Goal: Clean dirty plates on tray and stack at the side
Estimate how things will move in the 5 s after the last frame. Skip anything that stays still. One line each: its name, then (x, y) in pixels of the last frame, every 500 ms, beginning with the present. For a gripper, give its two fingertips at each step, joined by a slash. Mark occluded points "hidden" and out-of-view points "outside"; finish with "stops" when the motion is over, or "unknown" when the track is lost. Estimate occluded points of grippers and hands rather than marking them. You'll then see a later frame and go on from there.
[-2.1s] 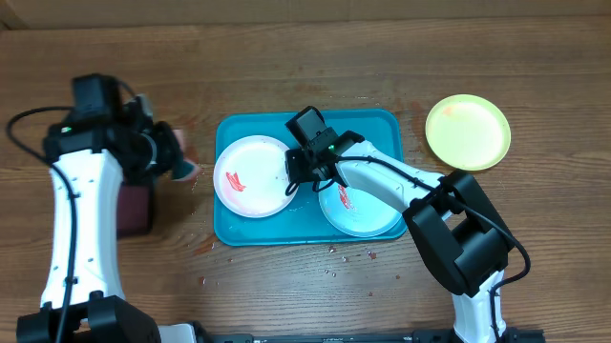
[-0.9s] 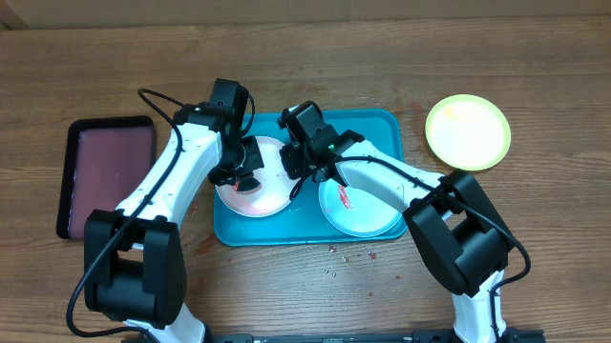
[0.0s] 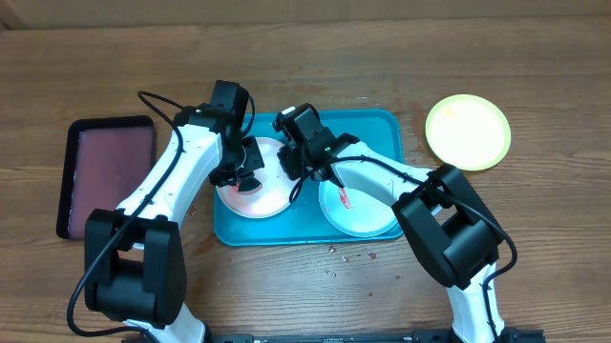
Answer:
green and pink sponge: (246, 178) (248, 174) (250, 162) (255, 173) (256, 167) (258, 161) (237, 164) (224, 164) (249, 158) (259, 157) (259, 159)
robot's left gripper: (245, 174)/(246, 174) (246, 169)/(247, 169) (249, 155)/(250, 155) (253, 170)/(255, 169) (221, 178)/(221, 178) (258, 157)/(258, 157) (243, 166)/(243, 165) (208, 157)/(209, 157) (235, 134)/(236, 133) (249, 163)/(262, 159) (248, 155)/(259, 151)
robot's right gripper: (287, 157)/(294, 153) (297, 162)/(297, 162) stops

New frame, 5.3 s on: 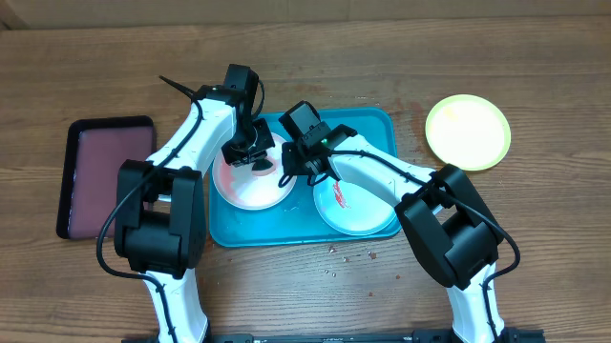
pink plate: (254, 171) (254, 170) (253, 164) (256, 165) (257, 167) (260, 158) (267, 135) (278, 121) (332, 133) (475, 99) (469, 127)
green and pink sponge: (260, 160) (225, 171) (230, 158) (257, 164) (235, 162) (186, 165) (142, 182) (118, 191) (120, 191) (129, 192) (130, 192)
robot's left gripper: (257, 158)/(261, 156) (222, 174)/(222, 174) (229, 159)/(229, 159) (269, 153)/(269, 153) (239, 177)/(240, 177) (171, 161)/(171, 161) (112, 189)/(112, 189) (113, 189)/(113, 189) (113, 189)/(114, 189) (125, 192)/(125, 191) (126, 191)/(126, 191)
robot's right gripper: (297, 161)/(298, 161) (296, 161)/(298, 161) (295, 162)/(297, 162) (300, 161)/(301, 161) (299, 160)/(300, 160) (299, 160)/(299, 160) (292, 113)/(292, 113) (286, 105)/(286, 105) (355, 100)/(355, 100) (513, 122)/(513, 122) (487, 125)/(503, 137)

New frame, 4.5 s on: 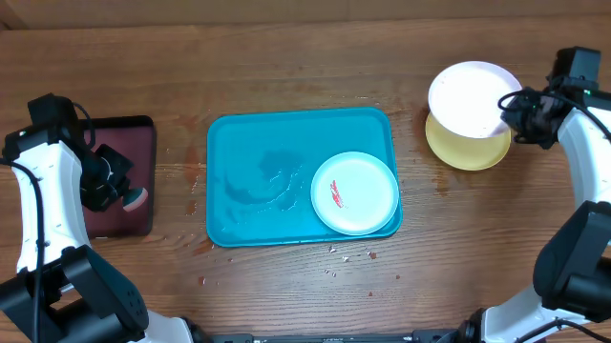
pink plate: (475, 99) (469, 127) (469, 132) stops
light blue plate: (354, 193) (354, 193) (354, 193) (353, 193) (345, 194) (324, 184) (295, 164) (290, 164) (296, 170) (290, 158) (284, 162)
green and pink sponge: (129, 192) (130, 192) (131, 192) (131, 192) (134, 189) (165, 176) (264, 149) (284, 162) stops
robot's left gripper: (125, 192)/(125, 191) (126, 191)/(126, 191) (126, 191)/(126, 190) (127, 190)/(127, 190) (129, 189)/(129, 189) (144, 177)/(145, 177) (261, 149)/(261, 149) (285, 155)/(286, 155) stops
robot's right gripper: (513, 122)/(513, 122) (487, 125)/(503, 137) (369, 158)/(386, 151) (375, 175)/(388, 169) (369, 184)/(383, 183) (366, 177)/(366, 177) (337, 165)/(337, 165) (330, 166)/(330, 166) (337, 171)/(337, 171) (330, 158)/(331, 158) (324, 163)/(325, 163)

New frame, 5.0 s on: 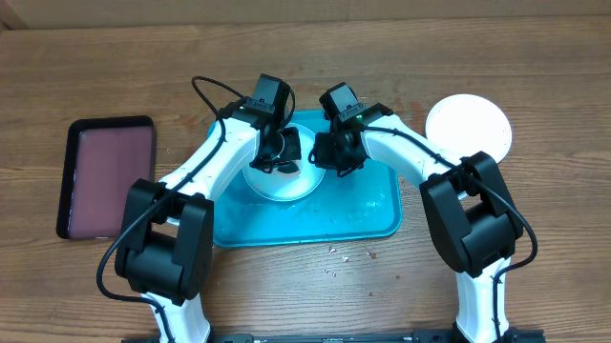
light blue plate: (284, 162) (283, 162) (281, 162) (281, 163) (279, 163) (276, 164) (276, 164) (276, 164) (294, 136) (316, 101) (352, 102)
green and pink sponge: (286, 163) (275, 166) (268, 160) (283, 159) (244, 157) (182, 147) (134, 179) (125, 187) stops
robot's left gripper: (286, 157)/(287, 157) (280, 160)/(281, 160) (247, 166)/(248, 166) (304, 153)/(305, 153) (236, 160)/(236, 160) (185, 137)/(185, 137) (115, 184)/(115, 184) (105, 180)/(121, 164) (87, 166)/(121, 128) stops
robot's right gripper: (324, 163)/(325, 163) (324, 163)/(325, 163) (322, 163)/(323, 163) (322, 163)/(323, 163) (318, 164)/(319, 164) (318, 165)/(318, 165) (318, 164)/(318, 164) (318, 164)/(318, 164) (332, 139)/(332, 139) (341, 89)/(341, 89) (343, 111)/(343, 111)

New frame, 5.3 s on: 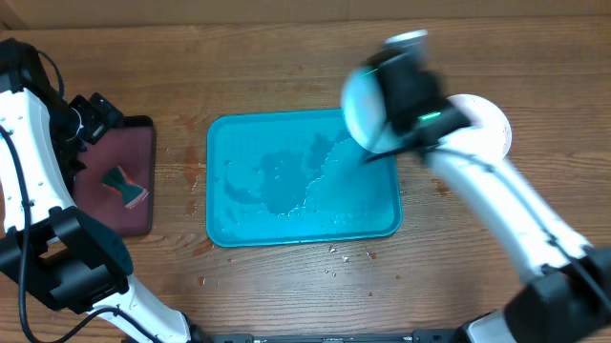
light blue plate: (376, 109) (433, 88) (441, 77) (439, 89) (450, 107) (468, 128) stops
robot's right gripper: (427, 83)/(429, 82) (504, 117)/(507, 119) (449, 91)/(470, 109) (456, 116)/(456, 116) (494, 126)/(494, 126) (499, 149)/(513, 161) (487, 137)/(514, 158) (416, 183)/(461, 200) (414, 189)/(458, 205) (412, 210)/(450, 210) (420, 206)/(459, 200)

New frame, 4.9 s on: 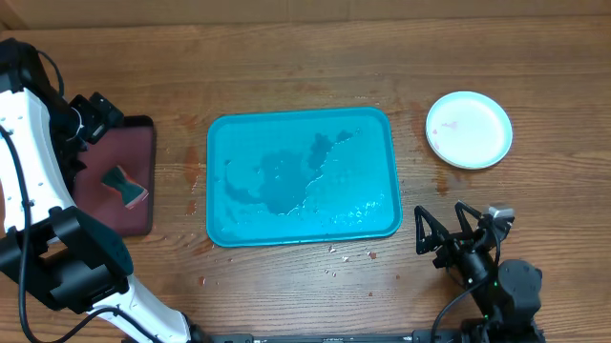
robot's left gripper: (88, 165)/(122, 127) (88, 165)/(122, 127) (88, 165)/(122, 127) (88, 165)/(122, 127) (87, 165)/(121, 126) (122, 144)/(174, 121) (143, 215)/(200, 208) (172, 192)/(226, 199) (177, 188)/(230, 197) (178, 198)/(228, 203) (168, 201)/(220, 201)
robot's right gripper: (418, 208)/(456, 203) (443, 188)/(486, 186) (441, 192)/(488, 191) stops

